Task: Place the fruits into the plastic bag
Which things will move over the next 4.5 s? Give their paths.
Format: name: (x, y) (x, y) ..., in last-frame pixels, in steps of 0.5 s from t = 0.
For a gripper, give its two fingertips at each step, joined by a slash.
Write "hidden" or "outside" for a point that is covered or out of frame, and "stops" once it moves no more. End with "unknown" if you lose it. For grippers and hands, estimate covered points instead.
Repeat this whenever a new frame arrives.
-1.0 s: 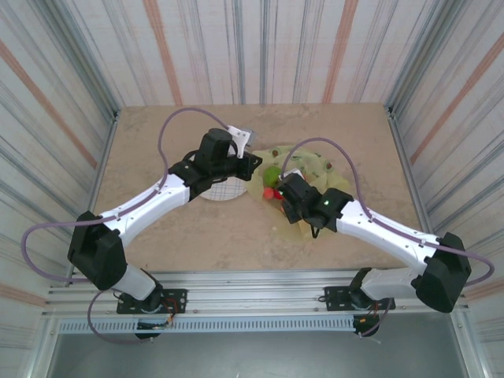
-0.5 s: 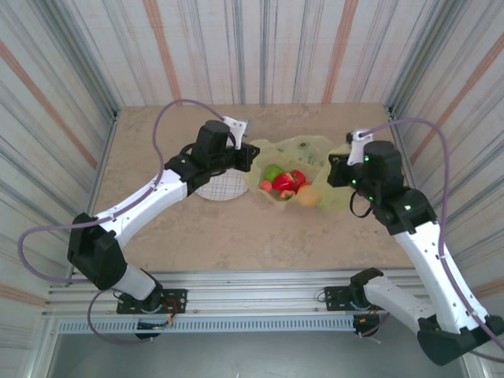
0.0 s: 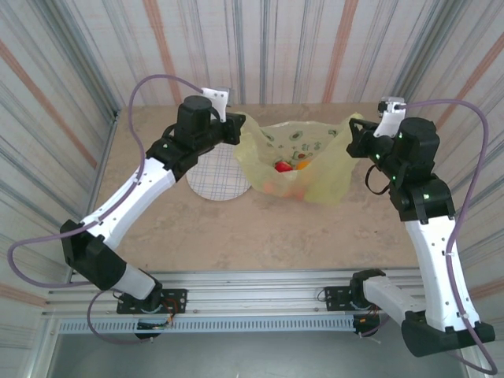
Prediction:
yellow-green plastic bag: (297, 161) (299, 154) (302, 154) (306, 153) (309, 152) (311, 151) stops
small red fruit: (269, 187) (267, 184) (271, 181) (277, 174) (283, 162) (285, 159) (285, 159) (284, 155) stops
pink-red fruit: (295, 193) (295, 191) (300, 182) (302, 177) (302, 175) stops
robot's left gripper: (243, 118)/(243, 118) (253, 97)/(253, 97) (260, 105)/(261, 105) (247, 117)/(266, 121) (221, 126)/(246, 133) (157, 170)/(184, 165) (139, 177)/(167, 170) (145, 177)/(172, 174) (152, 175)/(178, 174) (154, 176)/(181, 176)
robot's right gripper: (352, 122)/(352, 122) (354, 100)/(354, 100) (359, 114)/(359, 114) (350, 119)/(369, 125) (364, 121)/(395, 129) (368, 170)/(398, 182) (358, 174)/(384, 185) (345, 173)/(371, 181) (343, 174)/(369, 180) (342, 172)/(368, 178)

